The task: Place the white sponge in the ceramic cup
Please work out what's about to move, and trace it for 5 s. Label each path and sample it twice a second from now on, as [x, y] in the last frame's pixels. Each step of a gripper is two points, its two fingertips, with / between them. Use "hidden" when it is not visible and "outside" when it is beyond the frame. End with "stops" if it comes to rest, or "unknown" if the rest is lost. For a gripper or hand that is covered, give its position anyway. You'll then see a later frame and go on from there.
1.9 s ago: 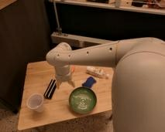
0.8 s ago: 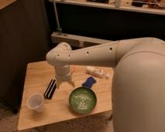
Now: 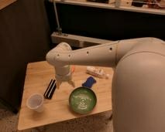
robot's right gripper: [58, 87]/[74, 85] [58, 87]/[74, 85] [58, 86]/[74, 85] [66, 76]/[82, 76] [86, 65]/[101, 69] [89, 64]/[103, 68] [85, 70]/[99, 75] [86, 74]/[99, 80] [85, 77]/[98, 83] [82, 81]/[95, 86] [81, 82]/[93, 87]

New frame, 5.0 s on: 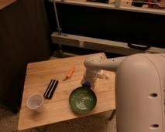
blue and white sponge: [89, 82] [89, 82] [88, 82] [84, 82] stops
robot's right gripper: [81, 82]/[93, 87] [80, 83]/[92, 87] [81, 83]/[89, 86] [83, 81]/[84, 81] [79, 77]/[80, 78] [76, 78]/[84, 80] [74, 77]/[90, 80] [76, 75]/[92, 78] [78, 75]/[94, 79] [80, 77]/[95, 81] [79, 79]/[94, 82]

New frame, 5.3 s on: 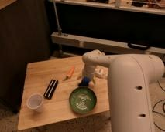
blue and white sponge: [85, 82] [85, 82] [84, 82] [83, 82] [81, 80] [73, 80] [60, 80] [60, 80] [55, 80] [46, 81] [39, 85]
robot's right gripper: [78, 79]/[93, 82] [77, 79]/[92, 82] [77, 80]/[91, 83] [80, 79]/[86, 81] [81, 78]/[82, 79] [72, 75]/[73, 75] [62, 78]/[63, 78] [62, 78]/[63, 78] [55, 77]/[56, 77] [44, 78]/[45, 78] [37, 83]/[38, 82]

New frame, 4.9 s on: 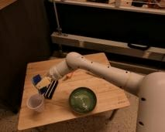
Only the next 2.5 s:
blue and white sponge: [40, 84] [36, 88] [33, 92] [31, 95] [29, 96] [28, 95]
robot's right gripper: [39, 82]/[39, 81] [34, 86]/[35, 85] [31, 90]/[31, 89] [29, 93]/[30, 92] [26, 99]/[27, 88] [27, 101]/[28, 86]

